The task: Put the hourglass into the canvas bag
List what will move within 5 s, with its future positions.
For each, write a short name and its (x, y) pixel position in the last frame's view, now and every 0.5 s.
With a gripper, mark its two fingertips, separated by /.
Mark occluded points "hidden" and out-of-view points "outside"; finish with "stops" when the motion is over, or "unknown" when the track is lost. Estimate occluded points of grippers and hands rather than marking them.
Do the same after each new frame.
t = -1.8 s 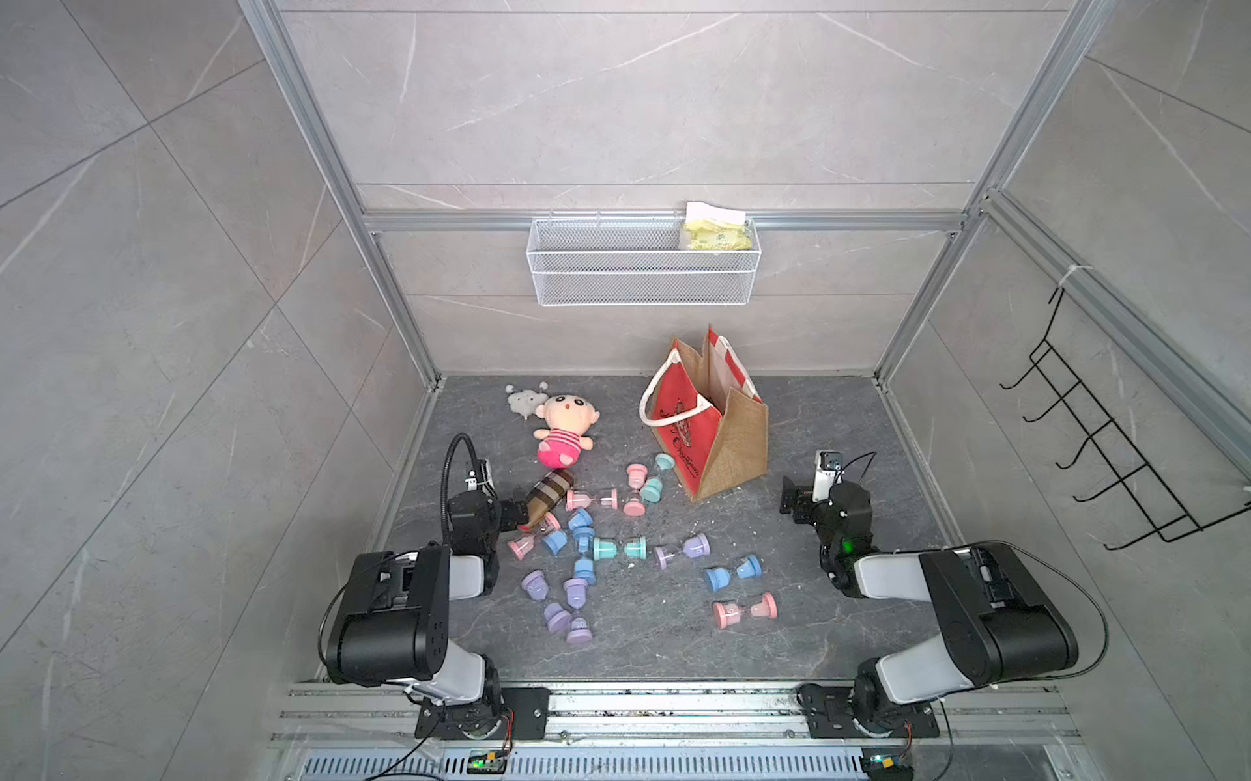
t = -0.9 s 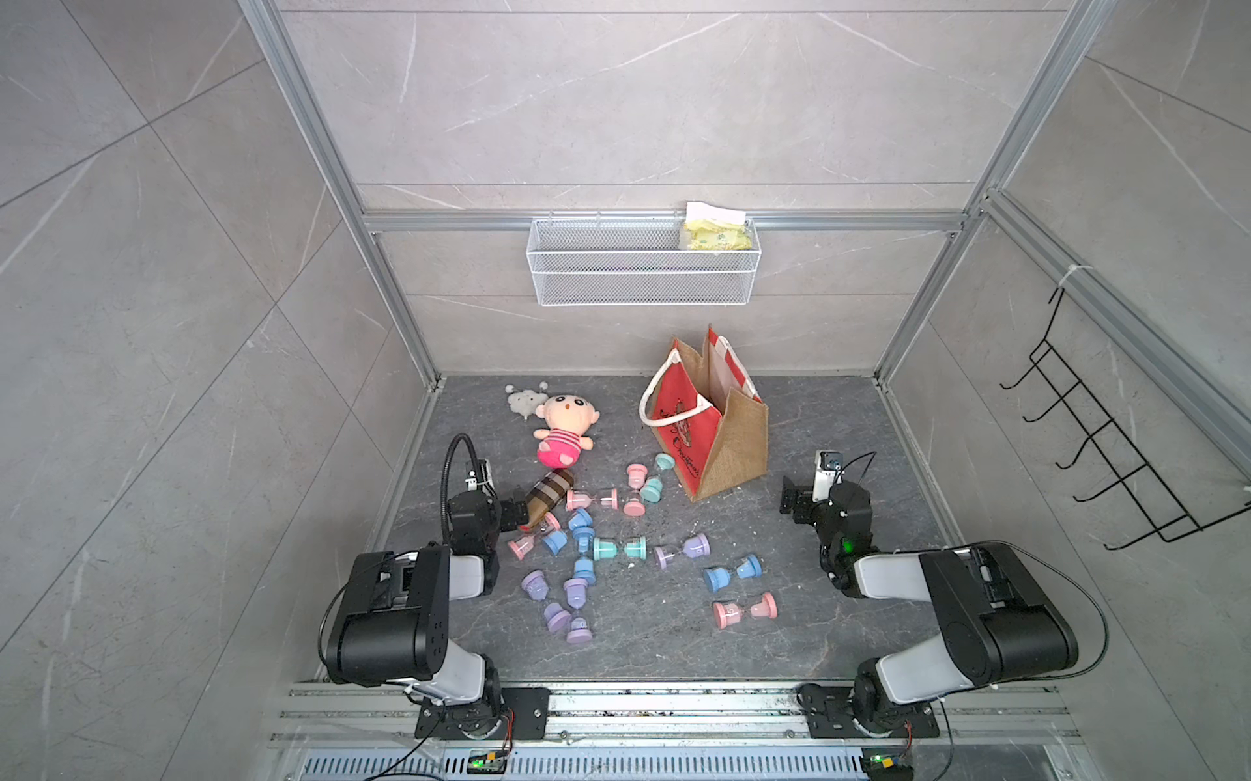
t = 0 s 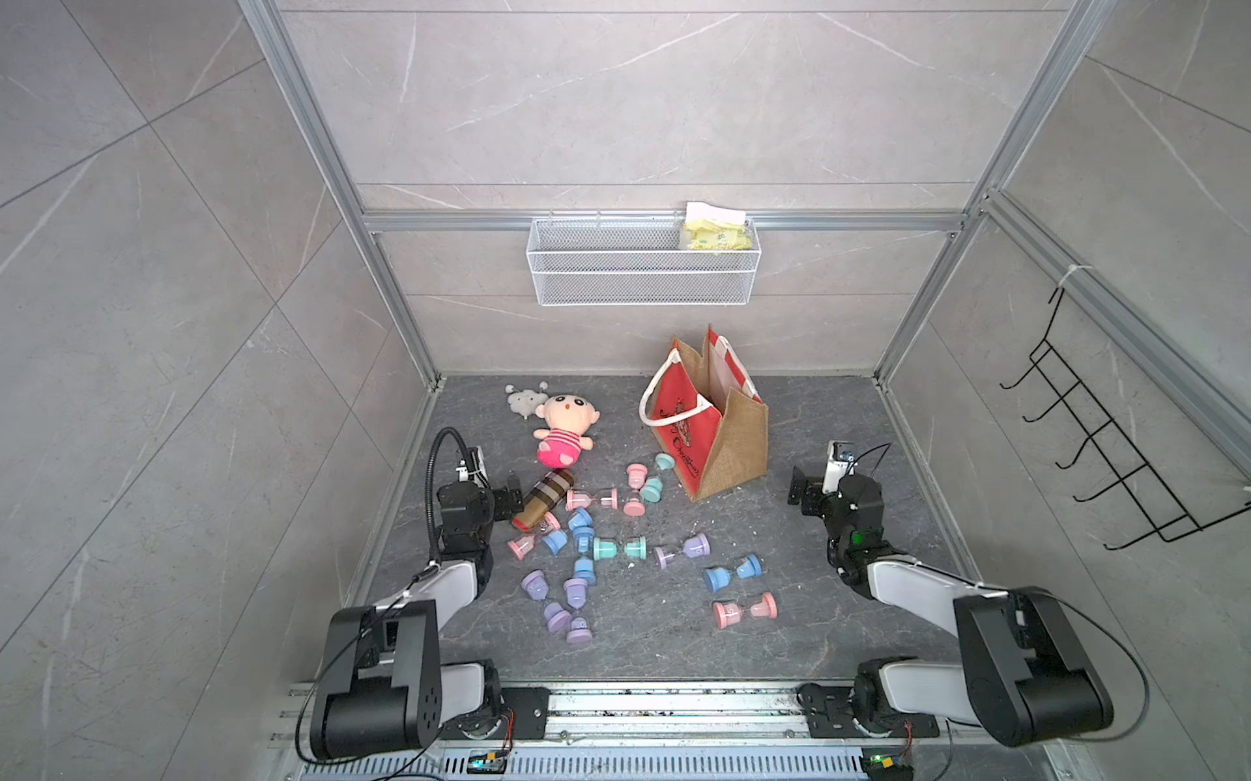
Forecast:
robot's left gripper: (464, 481)/(513, 475) (445, 463)/(490, 439) (466, 483)/(505, 455) (557, 509)/(603, 504) (610, 537)/(660, 551) (611, 531)/(661, 544) (613, 525)/(664, 538) (610, 524)/(662, 537) (609, 523)/(661, 535) (607, 521)/(659, 534) (613, 496)/(668, 507)
robot's right gripper: (794, 469)/(844, 471) (808, 439)/(854, 458) (791, 473)/(838, 493) (750, 530)/(801, 545) (724, 566)/(776, 586) (722, 561)/(763, 584) (721, 563)/(756, 584) (726, 563)/(755, 580) (726, 558)/(749, 571) (728, 549)/(744, 559) (735, 534)/(751, 545)

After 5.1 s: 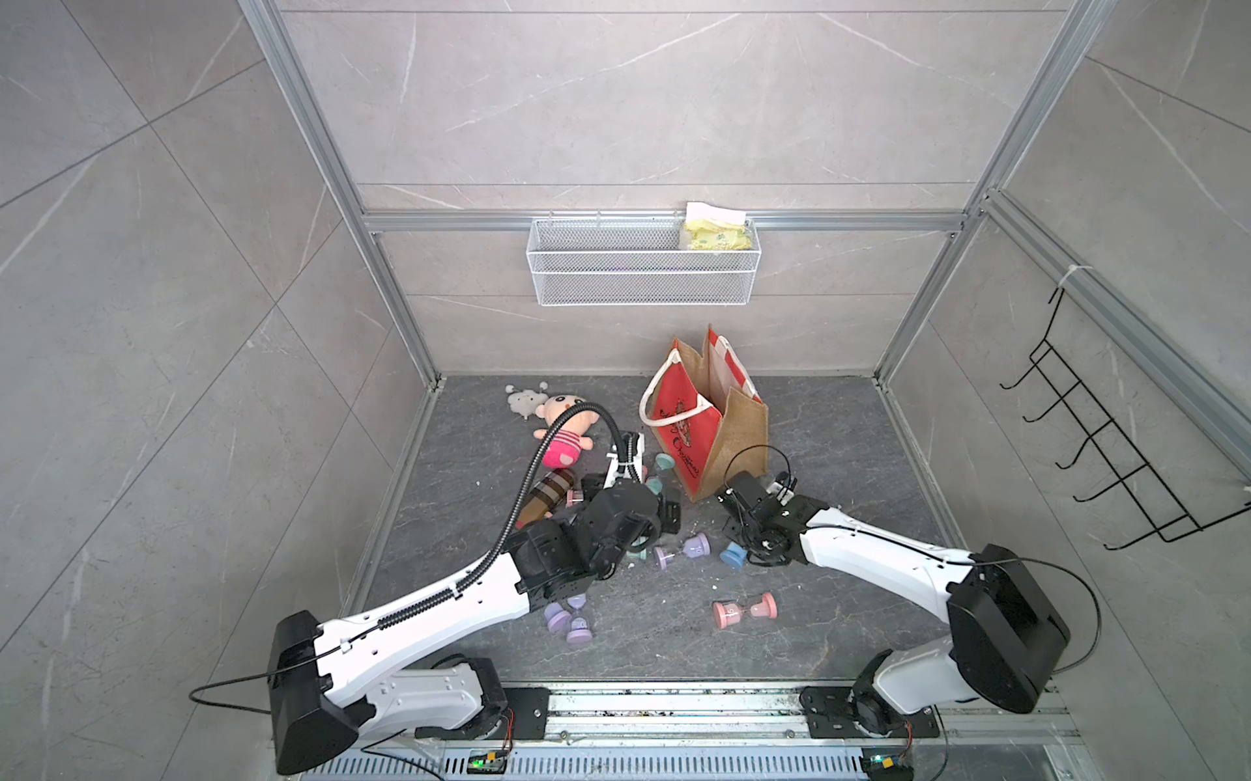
blue hourglass: (747, 545) (770, 508) (780, 465) (785, 447) (793, 439) (812, 428) (815, 425) (814, 444) (813, 463) (804, 465) (801, 454)
red and brown canvas bag: (710, 418) (710, 418) (710, 418) (710, 418) (720, 422) (756, 446) (766, 464) (763, 460) (761, 456) (752, 462) (754, 471)
robot's left gripper: (619, 475)/(676, 482) (631, 411)/(681, 401) (668, 384)/(704, 372) (688, 383)/(701, 379) (710, 382)/(711, 382) (760, 407)/(762, 407) (765, 415)/(766, 415) (762, 410)/(763, 410) (755, 399)/(756, 399) (749, 410)/(750, 410) (757, 420)/(758, 420)
robot's right gripper: (738, 526)/(754, 536) (761, 485)/(779, 493) (769, 431)/(789, 438) (774, 417)/(794, 423) (783, 407)/(802, 414) (811, 399)/(831, 407) (801, 400)/(819, 409) (800, 422)/(817, 430) (804, 446)/(823, 454) (781, 452)/(797, 460) (802, 433)/(817, 445)

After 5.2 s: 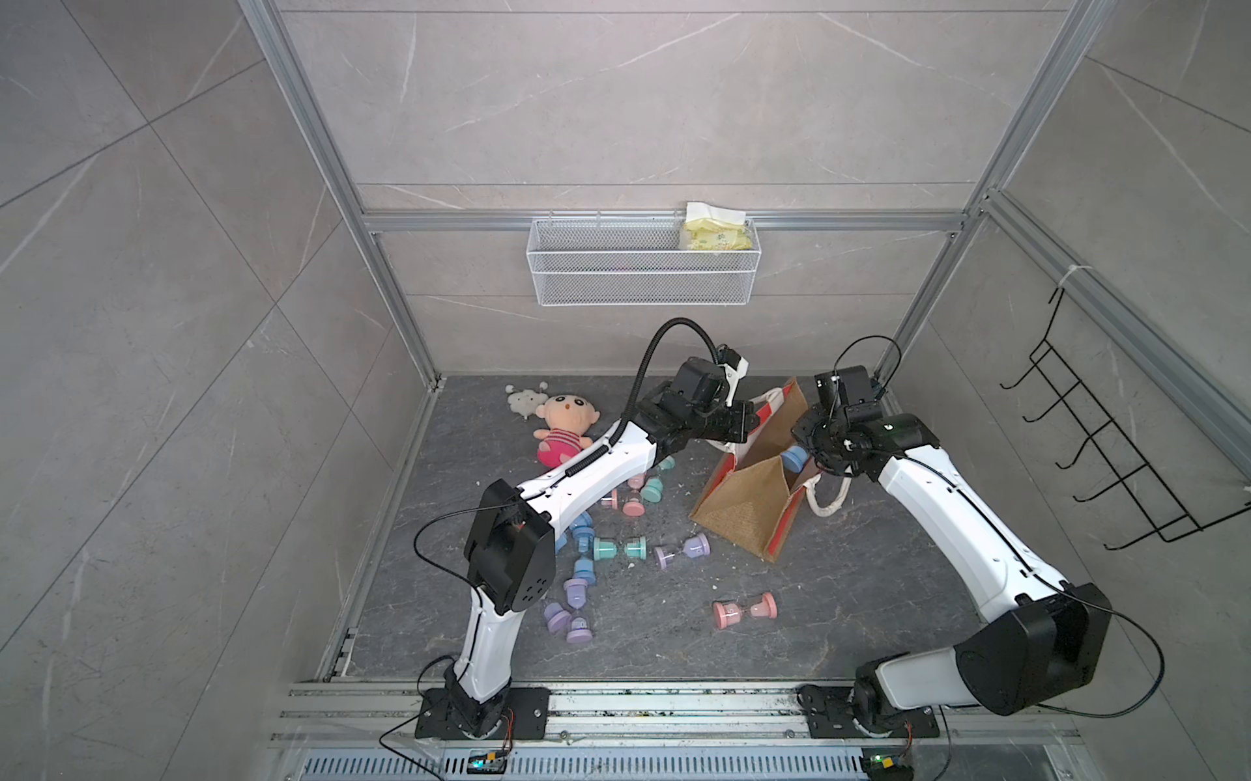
blue hourglass: (801, 449) (792, 451) (786, 459) hidden hidden hidden (760, 459) (760, 459) (761, 458) (760, 452) (753, 444)
red and brown canvas bag: (756, 474) (751, 474) (740, 465) (733, 462) (733, 461) (739, 463) (739, 463) (741, 463) (741, 462) (743, 457) (744, 452)
robot's left gripper: (759, 422)/(760, 422) (760, 423)/(761, 423) (755, 420)/(756, 420) (749, 420)/(749, 420) (747, 418)/(748, 418) (739, 411)/(740, 411) (736, 409)/(737, 409) (734, 409)/(735, 409) (733, 409)/(734, 409) (718, 401)/(719, 401) (713, 390)/(714, 390)
robot's right gripper: (802, 429)/(817, 442) (790, 433)/(804, 447) (783, 444)/(797, 457) (771, 450)/(784, 462) (760, 441)/(792, 469) (764, 424)/(805, 455) (770, 404)/(814, 434) (786, 441)/(829, 464) (791, 460)/(799, 464) (809, 450)/(809, 451) (810, 452)/(811, 453)

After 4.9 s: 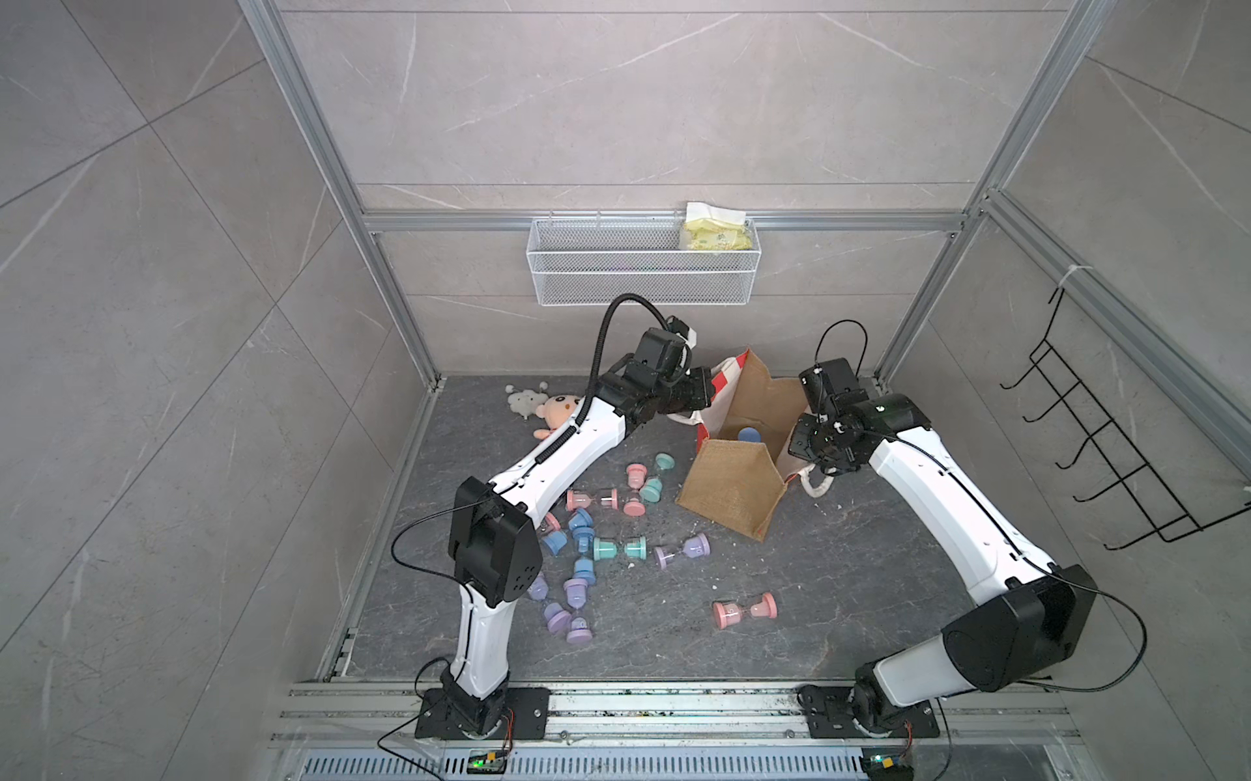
blue hourglass: (751, 441) (764, 457) stops
robot's left gripper: (712, 389)/(713, 389) (713, 405)/(714, 405) (693, 409)/(729, 404) (638, 429)/(684, 418) (618, 449)/(663, 433) (613, 450)/(659, 433) (611, 448)/(657, 432) (610, 449)/(657, 434) (611, 450)/(658, 435) (612, 442)/(661, 433) (662, 399)/(704, 398)
robot's right gripper: (812, 449)/(813, 450) (800, 455)/(818, 460) (789, 446)/(836, 456) (759, 569)/(814, 579) (719, 613)/(770, 635) (709, 605)/(757, 634) (710, 595)/(750, 625) (721, 603)/(745, 619) (722, 607)/(746, 620) (742, 596)/(768, 609) (783, 528)/(814, 539)

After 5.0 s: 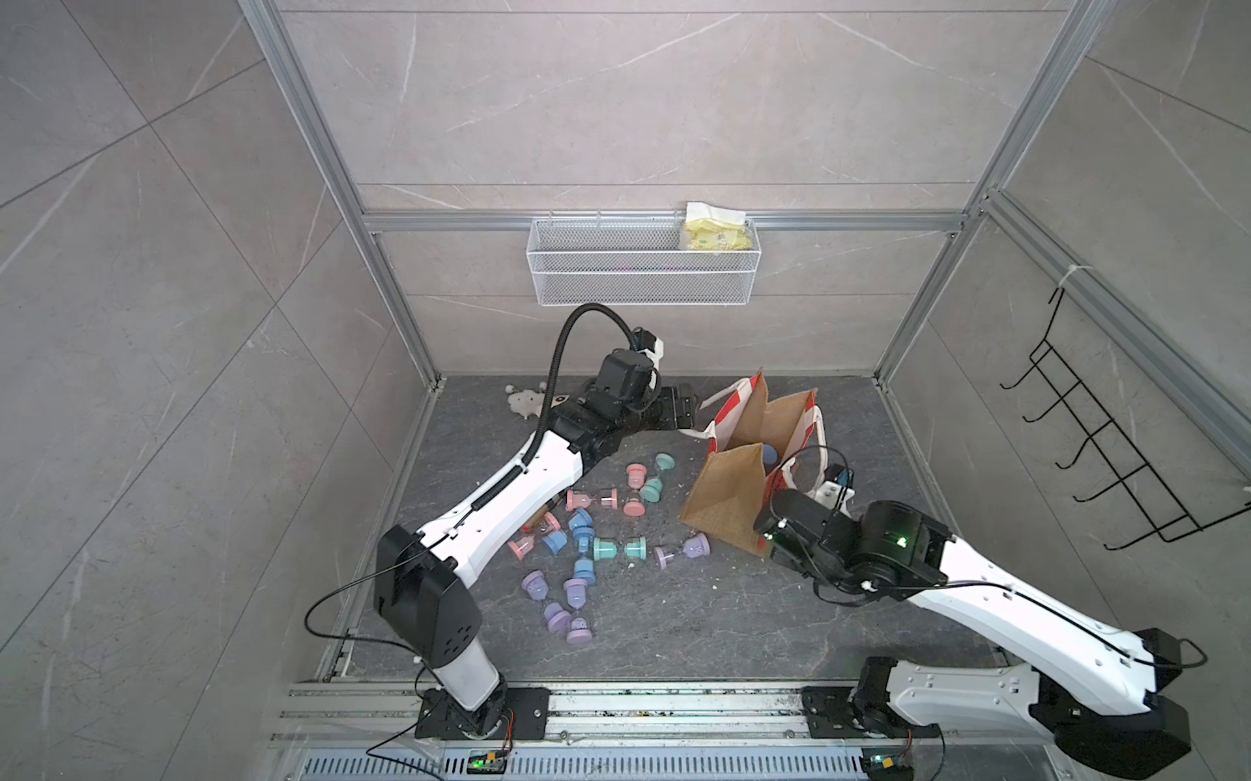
pink hourglass: hidden hidden (782, 433) (754, 428) (772, 439) (770, 441) hidden hidden hidden hidden hidden
robot's left gripper: (657, 401)/(701, 399) (707, 403)/(738, 404) (715, 418)/(731, 419) (716, 416)/(718, 416) (715, 418)/(716, 418) (723, 417)/(724, 417) (719, 415)/(721, 415) (719, 414)/(721, 414) (720, 415)/(721, 416) (718, 412)/(720, 412) (706, 406)/(710, 406)
robot's right gripper: (781, 534)/(811, 546) (777, 449)/(807, 458) (764, 420)/(789, 431) (734, 422)/(757, 434) (753, 432)/(773, 448) (753, 431)/(773, 446) (749, 433)/(769, 447) (744, 432)/(764, 445) (734, 429)/(763, 447) (726, 427)/(765, 449) (733, 408)/(780, 432)

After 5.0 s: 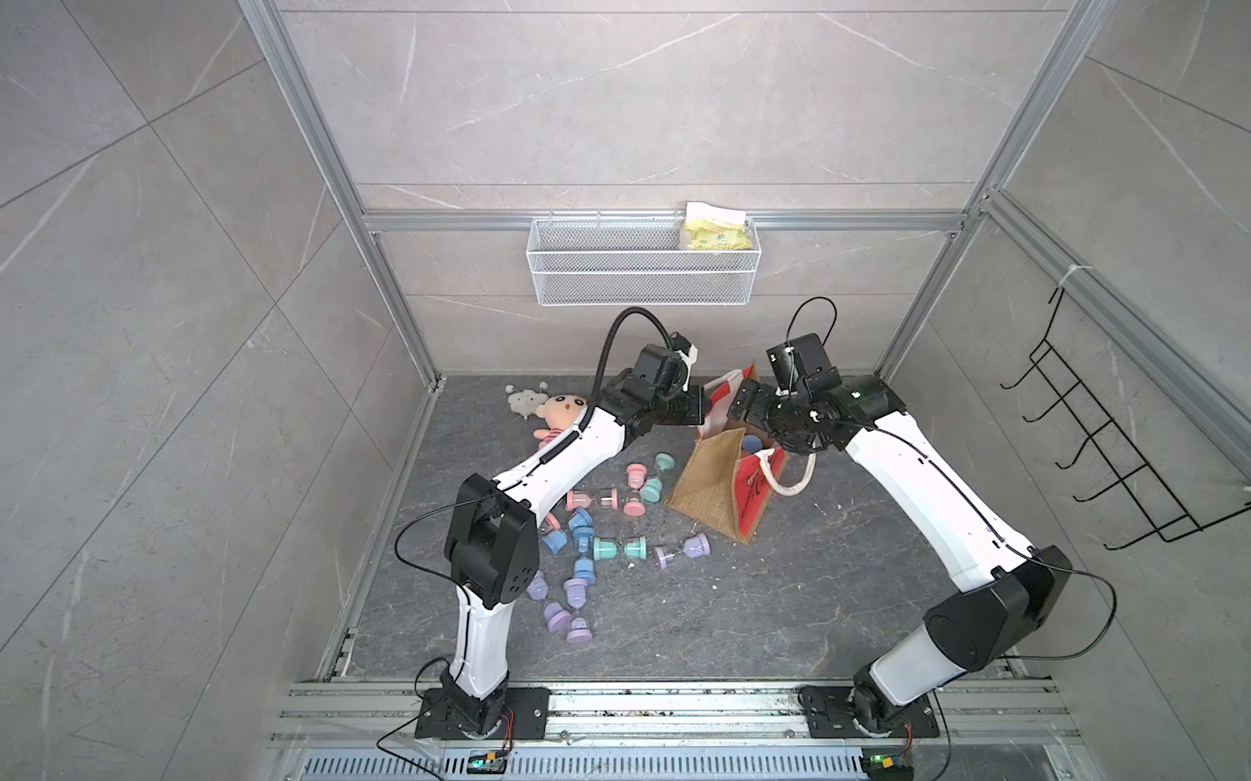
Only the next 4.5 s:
robot's left gripper: (704, 405)/(712, 405) (653, 386)/(698, 384) (584, 436)/(635, 432) (555, 463)/(607, 455) (551, 468)/(603, 460) (561, 465)/(613, 458) (570, 465)/(620, 460) (573, 462)/(624, 458) (578, 462)/(628, 458) (586, 435)/(637, 432)
robot's right gripper: (732, 408)/(779, 432) (707, 438)/(762, 438) (673, 559)/(713, 529) (661, 570)/(709, 550) (653, 567)/(703, 561) (660, 550)/(705, 570) (653, 539)/(691, 564) (661, 549)/(689, 568) (671, 558)/(692, 569) (678, 537)/(702, 547)

